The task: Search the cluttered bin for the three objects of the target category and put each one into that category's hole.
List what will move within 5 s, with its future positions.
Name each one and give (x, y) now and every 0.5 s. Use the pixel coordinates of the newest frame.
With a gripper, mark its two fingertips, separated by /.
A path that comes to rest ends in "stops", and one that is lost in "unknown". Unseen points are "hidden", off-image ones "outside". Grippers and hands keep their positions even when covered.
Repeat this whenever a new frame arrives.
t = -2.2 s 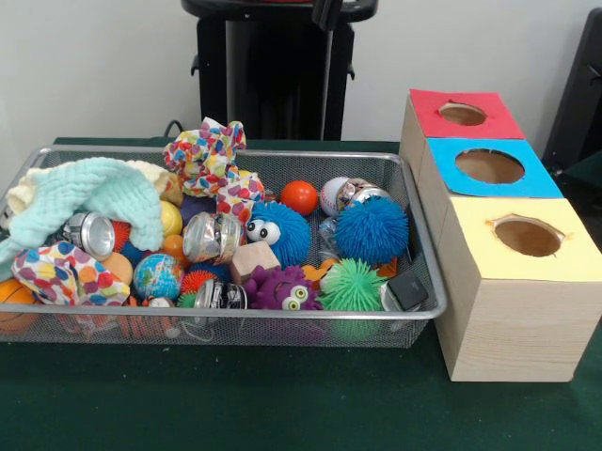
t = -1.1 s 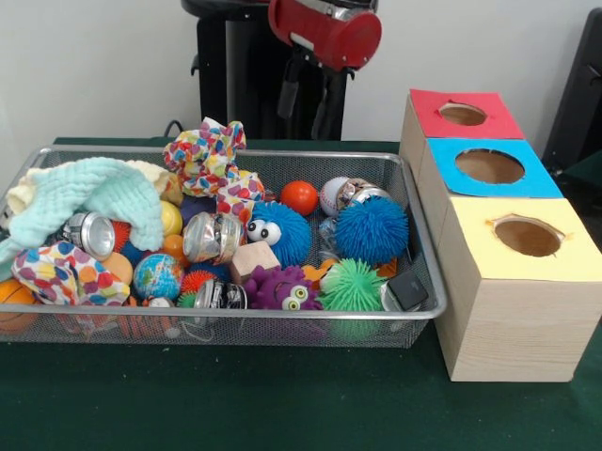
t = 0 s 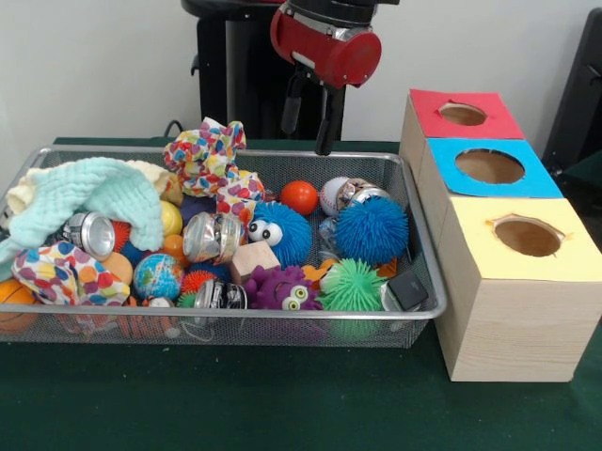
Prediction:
gripper: (310, 145)/(284, 128) (324, 168)/(298, 151) (338, 196)/(312, 178) (369, 218)/(342, 200) (395, 241)/(367, 224) (387, 258)/(358, 241) (384, 251)/(357, 234) (395, 247)/(368, 231) (404, 252)/(379, 236) (404, 251)/(379, 235) (405, 235)/(380, 218)

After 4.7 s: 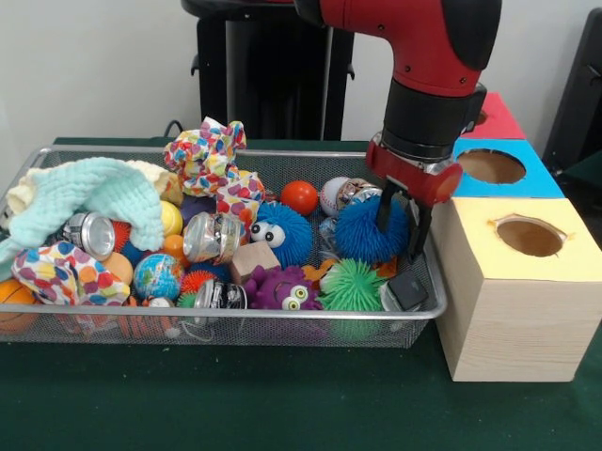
gripper: (404, 249)/(379, 233) (405, 223)/(381, 206) (393, 209)/(369, 191) (363, 210)/(341, 192) (341, 218)/(321, 199) (339, 223)/(318, 204) (345, 226)/(324, 207) (359, 226)/(337, 208) (361, 236)/(339, 218) (350, 245)/(342, 239) (339, 245)/(339, 245)

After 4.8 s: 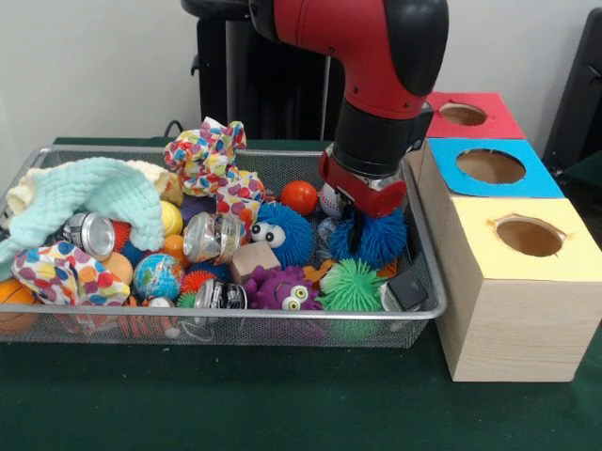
blue spiky ball with eyes: (369, 235) (373, 231) (385, 203) (384, 138) (334, 90) (219, 66) (144, 56) (227, 185) (193, 195) stops
polka-dot cloth: (214, 169) (214, 169) (214, 169) (214, 169) (214, 169) (214, 169) (214, 169) (233, 162) (224, 170) stops
gripper: (340, 244)/(340, 244) (342, 243)/(342, 243) (362, 196)/(362, 196) (355, 136)/(355, 136) (300, 87)/(300, 87) (182, 57)/(182, 57) (109, 54)/(108, 53) (122, 72)/(110, 56) (135, 75)/(120, 60) (168, 80)/(149, 64) (230, 122)/(207, 106)

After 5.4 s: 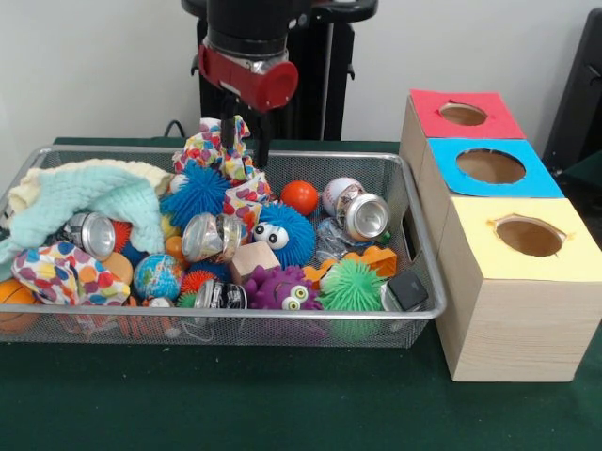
blue spiky ball with eyes: (282, 236) (282, 236) (282, 236) (282, 236) (282, 236) (282, 236) (282, 236) (282, 236) (285, 237) (289, 237) (295, 233)
gripper: (249, 162)/(225, 148) (280, 190)/(255, 176) (339, 194)/(311, 181) (335, 220)/(307, 207) (321, 237)/(295, 224) (342, 228)/(314, 215) (333, 228)/(306, 215) (285, 234)/(260, 221) (291, 235)/(266, 222) (299, 231)/(275, 218) (321, 220)/(296, 207)

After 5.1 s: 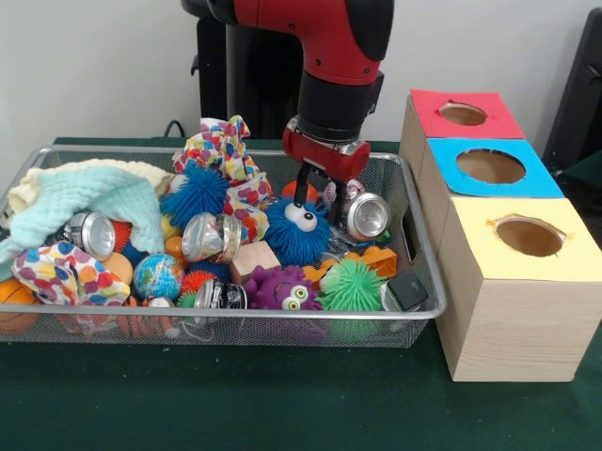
gripper: (325, 220)/(299, 207) (332, 222)/(307, 210) (331, 228)/(307, 215) (342, 229)/(317, 216) (357, 231)/(332, 218) (351, 239)/(327, 226) (346, 244)/(322, 230) (341, 251)/(317, 237) (326, 251)/(316, 245) (318, 250)/(318, 250) (324, 228)/(324, 228)

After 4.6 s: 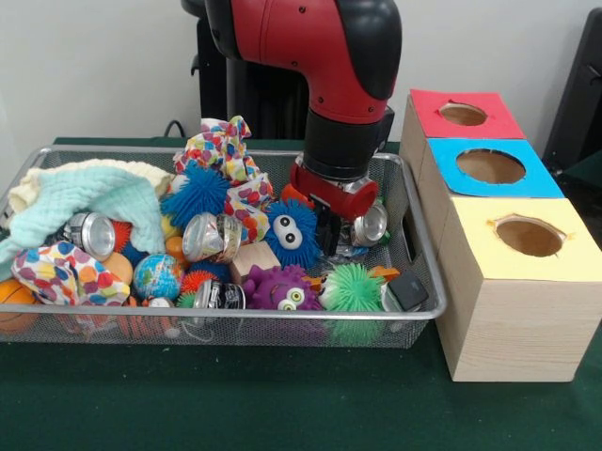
gripper: (318, 250)/(318, 250) (327, 221)/(327, 221) (340, 181)/(340, 181) (323, 197)/(306, 186) (319, 206)/(296, 191) (328, 207)/(304, 192) (339, 216)/(315, 202) (348, 241)/(322, 227) (342, 261)/(317, 247) (333, 273)/(307, 258) (333, 275)/(307, 260)

